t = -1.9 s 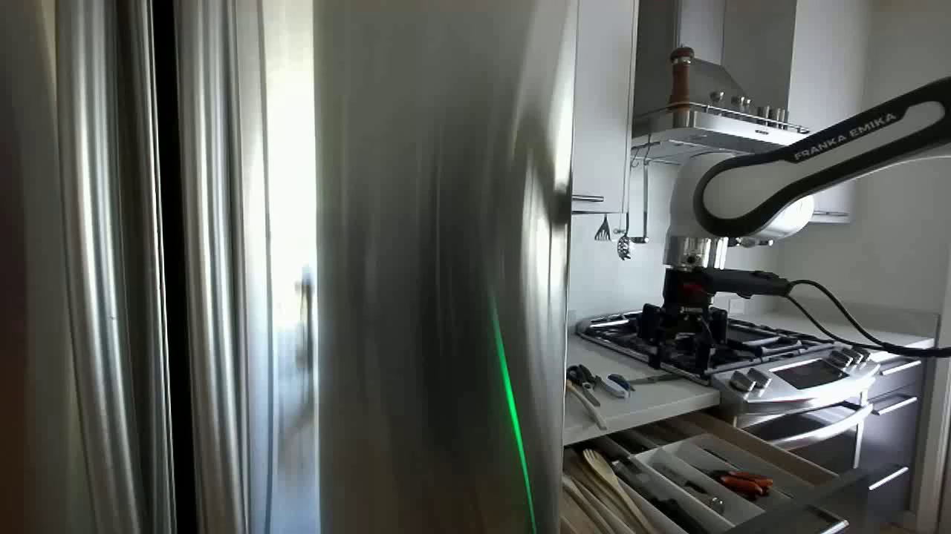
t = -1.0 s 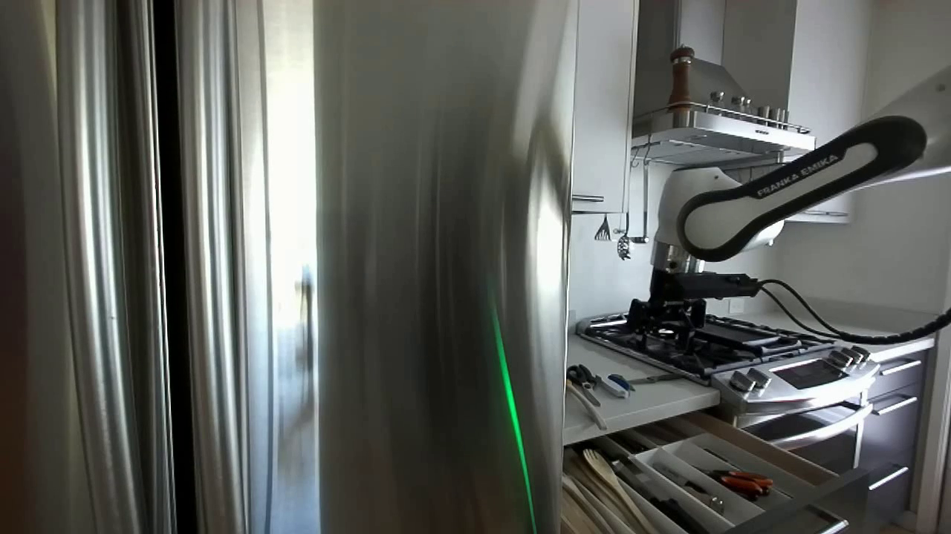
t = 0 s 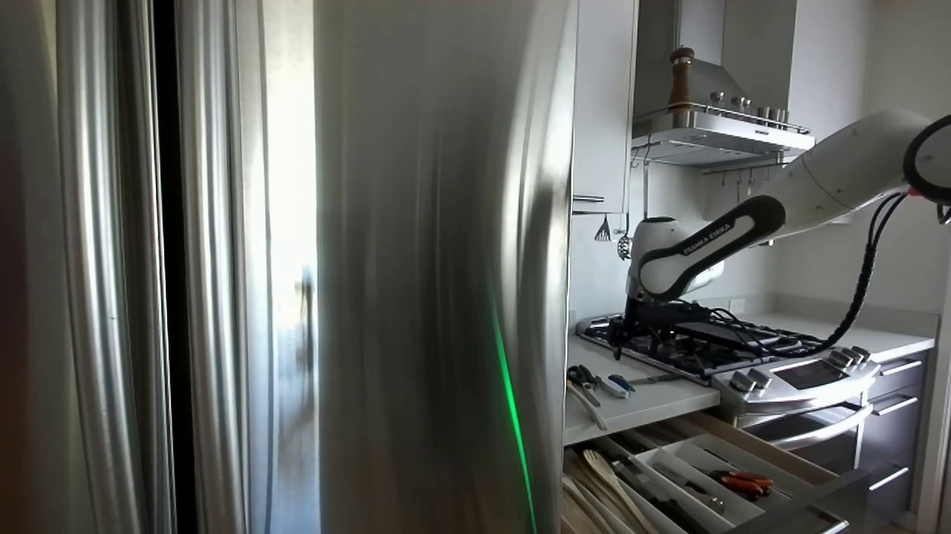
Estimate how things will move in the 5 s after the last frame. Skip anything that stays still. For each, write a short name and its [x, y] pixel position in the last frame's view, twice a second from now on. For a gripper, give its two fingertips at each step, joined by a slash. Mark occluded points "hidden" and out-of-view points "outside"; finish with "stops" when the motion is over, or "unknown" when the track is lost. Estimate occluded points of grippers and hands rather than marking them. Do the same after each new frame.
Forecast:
blue and white kitchen tool: [612, 386] [612, 386] [612, 386] [612, 386] [613, 384] [613, 383] [614, 381] [587, 363] hidden [563, 405] [564, 409]
gripper: [651, 355]/[618, 358] [649, 357]/[617, 361] [634, 371]/[606, 375] [624, 379]/[597, 383] [614, 384]/[593, 387] [610, 385]/[599, 387] [611, 378]/[600, 379] [583, 353]/[574, 355] [550, 366]/[544, 370] [547, 396]/[543, 401] [548, 406]/[542, 414]

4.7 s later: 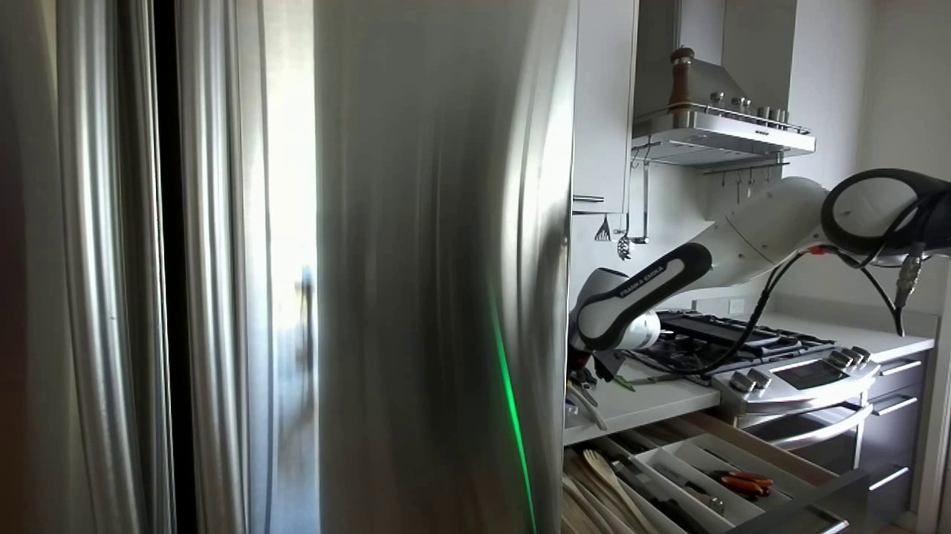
gripper: [547, 403]/[543, 408] [550, 398]/[541, 408] [595, 357]/[574, 363] [633, 361]/[605, 364] [640, 370]/[609, 371] [646, 373]/[615, 374] [644, 385]/[624, 385] [641, 386]/[622, 386] [635, 385]/[618, 385] [623, 383]/[618, 383] [621, 384]/[621, 384]

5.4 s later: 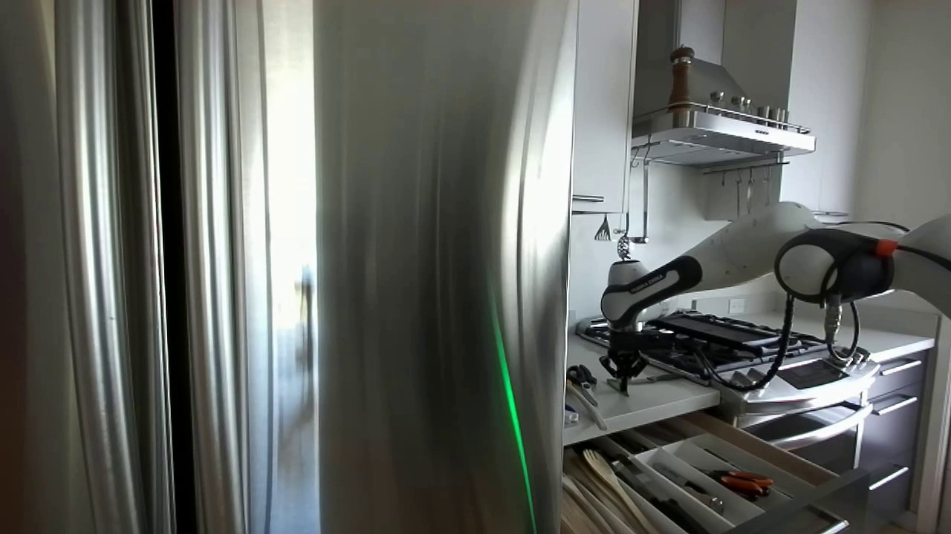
gripper: [624, 390]/[624, 390] [621, 398]/[621, 398] [619, 395]/[619, 395] [616, 392]/[616, 392] [610, 378]/[609, 377] [614, 378]/[613, 378] [617, 378]/[606, 376] [625, 381]/[596, 376] [627, 387]/[594, 383] [629, 389]/[597, 385] [624, 390]/[604, 388]

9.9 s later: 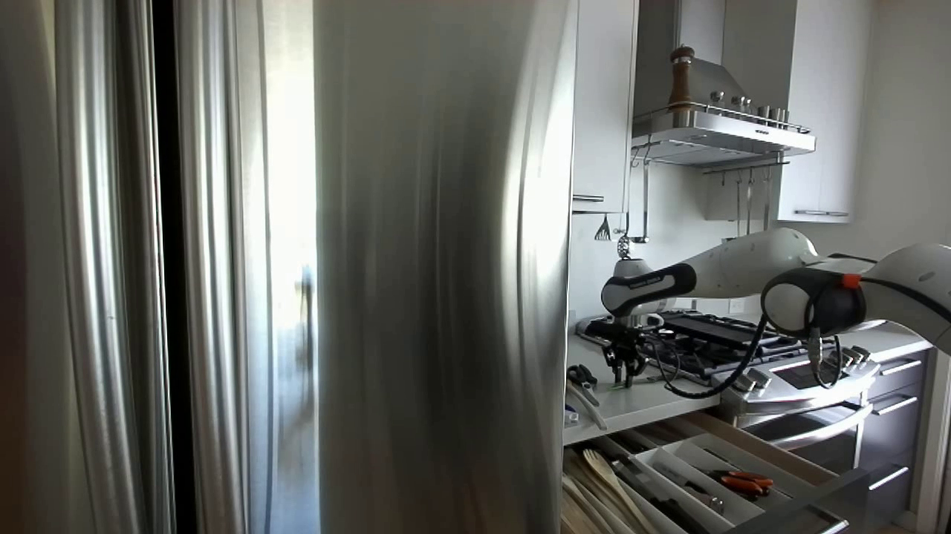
small kitchen knife: [655, 380] [658, 380] [661, 381] [666, 382] [671, 383] stops
gripper: [629, 387]/[620, 383] [630, 386]/[621, 383] [633, 385]/[624, 382] [643, 384]/[634, 381] [644, 384]/[636, 380] [647, 386]/[633, 380] [650, 386]/[624, 375] [649, 375]/[628, 363] [666, 375]/[648, 363] [681, 381]/[662, 370] [690, 389]/[672, 375]

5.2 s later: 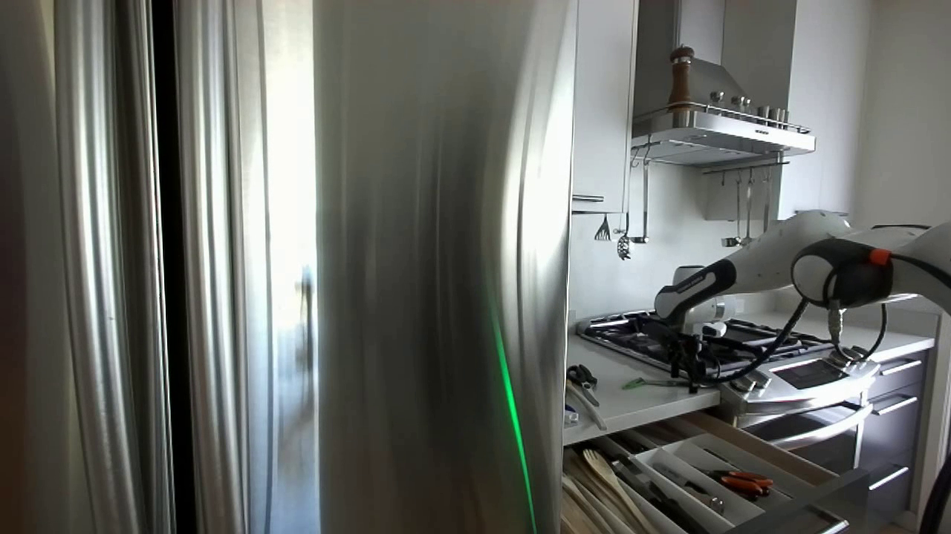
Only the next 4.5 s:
small kitchen knife: [675, 383] [675, 383] [675, 383] [672, 384] [670, 385] [668, 386] [663, 385] [659, 384] [654, 384] [650, 383]
gripper: [694, 393]/[676, 378] [701, 395]/[684, 380] [699, 393]/[682, 379] [696, 392]/[687, 384] [695, 391]/[688, 385] [686, 389]/[681, 385] [678, 388]/[673, 384] [674, 386]/[669, 383] [670, 384]/[665, 380] [663, 382]/[658, 379]

